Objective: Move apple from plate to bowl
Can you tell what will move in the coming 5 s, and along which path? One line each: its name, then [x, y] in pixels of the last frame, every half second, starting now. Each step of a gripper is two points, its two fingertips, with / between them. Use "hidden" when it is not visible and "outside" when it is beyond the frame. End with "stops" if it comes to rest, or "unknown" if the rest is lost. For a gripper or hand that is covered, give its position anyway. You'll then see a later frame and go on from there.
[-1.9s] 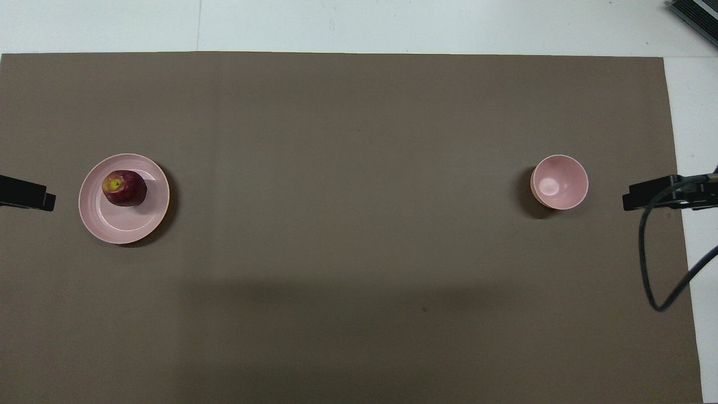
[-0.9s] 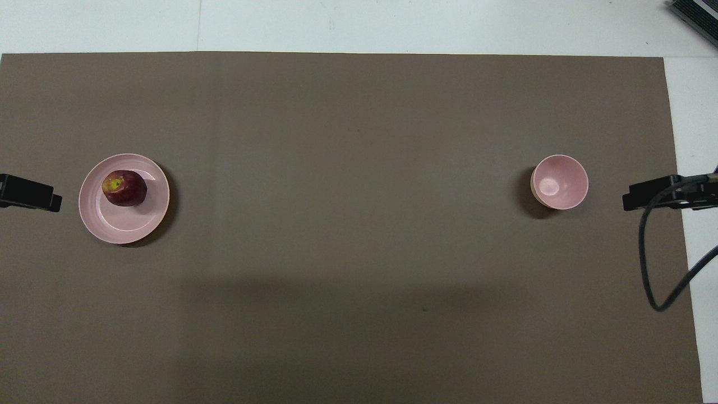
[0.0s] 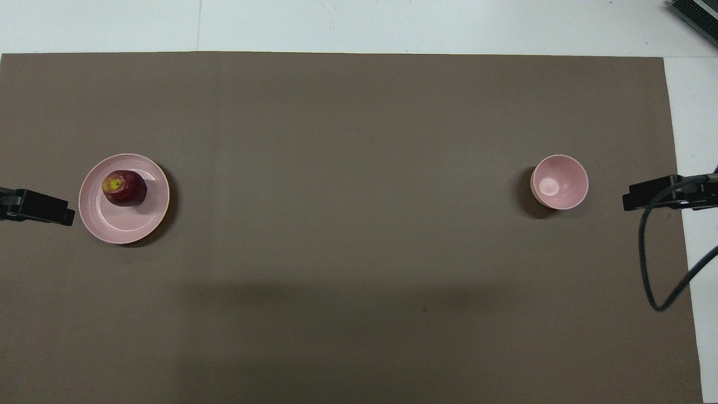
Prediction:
dark red apple: [125, 189] [125, 189] [125, 189] [125, 189] [125, 189] [125, 189] [125, 189] [125, 187] [111, 190] [124, 200] [149, 206]
robot's left gripper: [67, 218]/[5, 214] [89, 208]/[32, 205] [88, 199]/[34, 198] [103, 191]/[53, 189] [126, 183]/[82, 182] [132, 184]/[91, 183] [144, 182]/[104, 183] [149, 177]/[120, 180] [134, 182]/[103, 186] [141, 195]/[107, 200] [201, 196]/[170, 209]
robot's right gripper: [689, 199]/[626, 199] [689, 199]/[626, 199] [689, 199]/[626, 199] [691, 199]/[628, 199] [691, 200]/[628, 199] [692, 200]/[629, 200] [692, 200]/[629, 200] [693, 200]/[629, 200] [690, 202]/[629, 201] [662, 221]/[616, 211] [578, 227]/[551, 210]

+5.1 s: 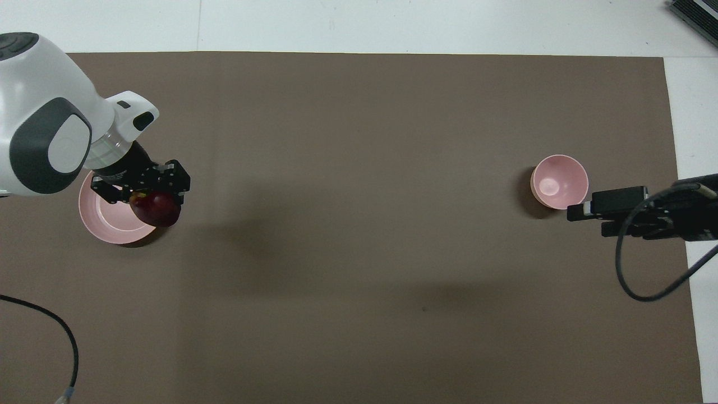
dark red apple: [155, 206] [237, 175] [330, 181] [381, 184] [434, 173] [457, 180] [461, 184] [462, 185] [471, 187] [503, 188] [548, 206]
robot's left gripper: [211, 193]/[182, 210] [265, 156]/[248, 188] [354, 166]/[338, 202] [419, 165]/[407, 208] [445, 152]/[442, 196] [463, 158]/[462, 203] [466, 163]/[465, 207] [472, 167]/[470, 211] [470, 164]/[468, 212] [421, 127]/[421, 186] [375, 114]/[374, 170]
robot's right gripper: [572, 227]/[546, 209] [532, 210]/[522, 181] [454, 194]/[444, 154] [445, 193]/[441, 152] [446, 204]/[445, 164] [453, 199]/[454, 161] [461, 194]/[463, 158] [455, 193]/[456, 163] [456, 192]/[456, 163] [498, 193]/[494, 166] [562, 208]/[539, 192]

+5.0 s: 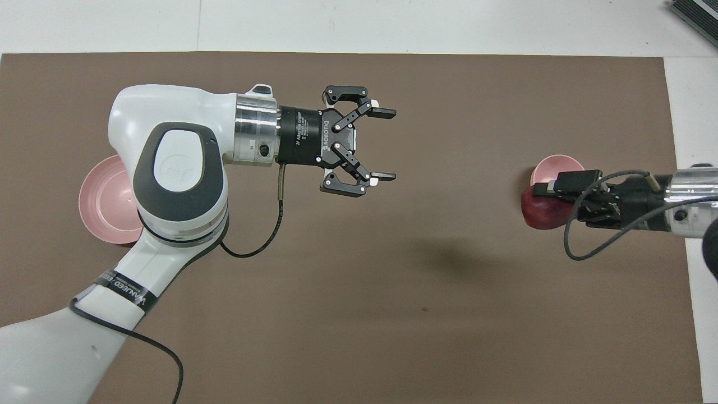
dark red apple: [550, 206] [580, 193] [572, 181] [562, 182] [559, 184] stops
robot's left gripper: [372, 114]/[372, 171] [296, 140]/[281, 190] [255, 140]/[235, 187] [235, 150]/[207, 191] [222, 156]/[183, 181] [207, 162]/[158, 167] [199, 149]/[149, 150] [145, 138]/[90, 134] [85, 158]/[22, 154] [79, 164]/[16, 160] [81, 185]/[19, 181]
robot's right gripper: [563, 208]/[540, 192] [593, 187]/[560, 182] [591, 169]/[556, 171] [580, 171]/[546, 174] [574, 175]/[541, 178] [573, 175]/[538, 178] [592, 170]/[549, 171] [643, 177]/[588, 177] [705, 189]/[638, 189] [713, 214]/[646, 213] [711, 216]/[645, 215]

